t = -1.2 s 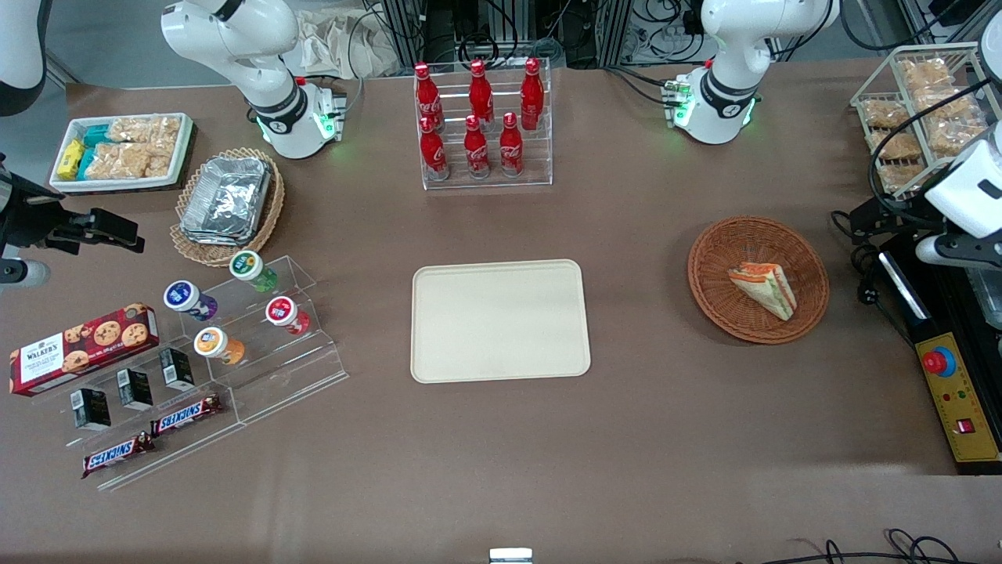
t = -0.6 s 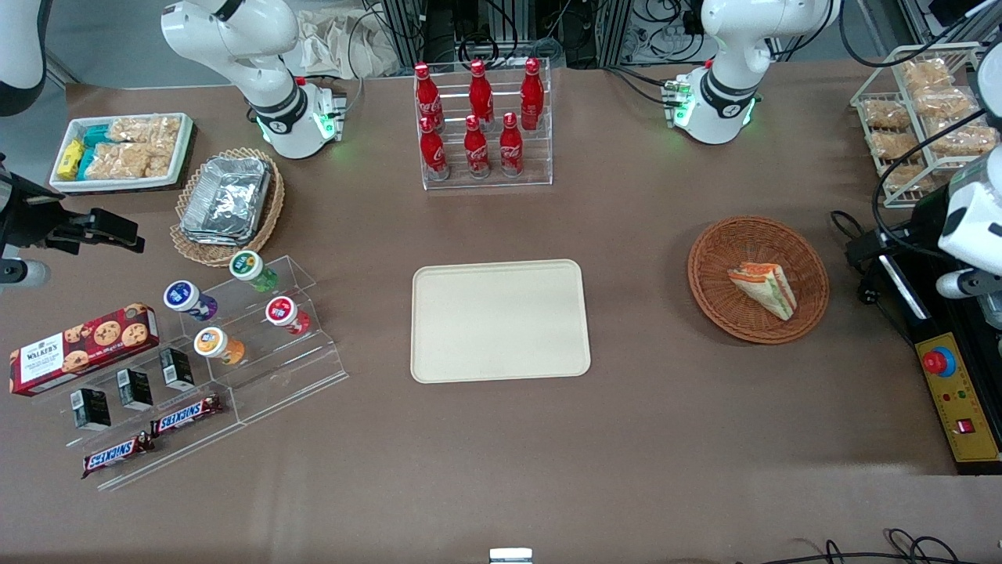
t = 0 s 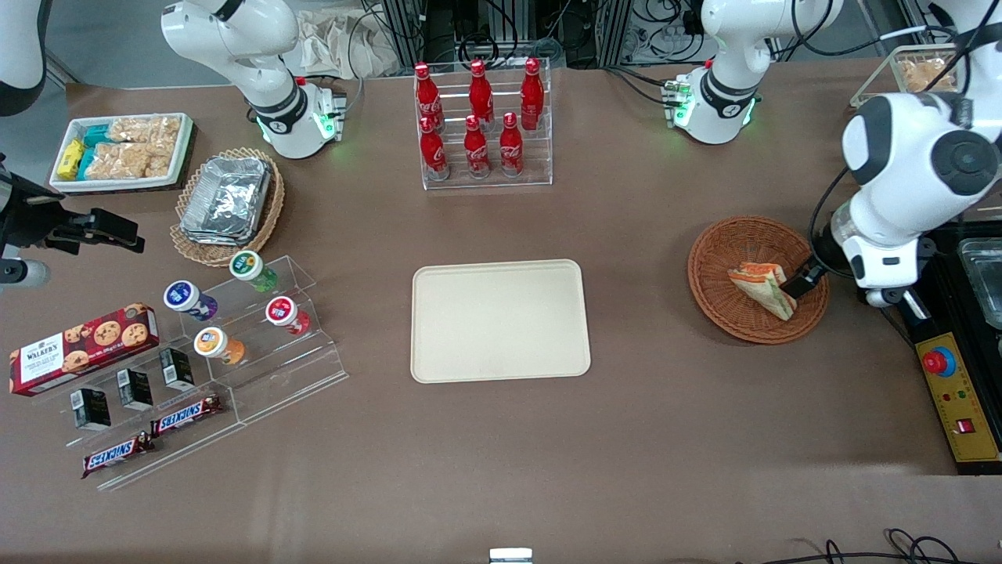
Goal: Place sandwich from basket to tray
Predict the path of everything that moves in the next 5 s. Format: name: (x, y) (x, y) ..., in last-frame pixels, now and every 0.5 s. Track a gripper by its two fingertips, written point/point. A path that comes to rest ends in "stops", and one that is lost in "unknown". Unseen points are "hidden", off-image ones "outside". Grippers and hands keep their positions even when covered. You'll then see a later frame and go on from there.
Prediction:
triangular wrapped sandwich: (764, 288) (764, 288) (764, 288) (764, 288) (767, 287) (805, 274) (851, 273) hidden hidden hidden hidden
right gripper: (784, 293)/(798, 279) (777, 297)/(791, 283) (770, 300)/(784, 286) (763, 298)/(777, 284) (765, 289)/(778, 278) (800, 278)/(813, 267) (848, 259)/(860, 245) (751, 282)/(762, 268) (650, 306)/(660, 293) (562, 328)/(570, 315) (558, 332)/(567, 320)

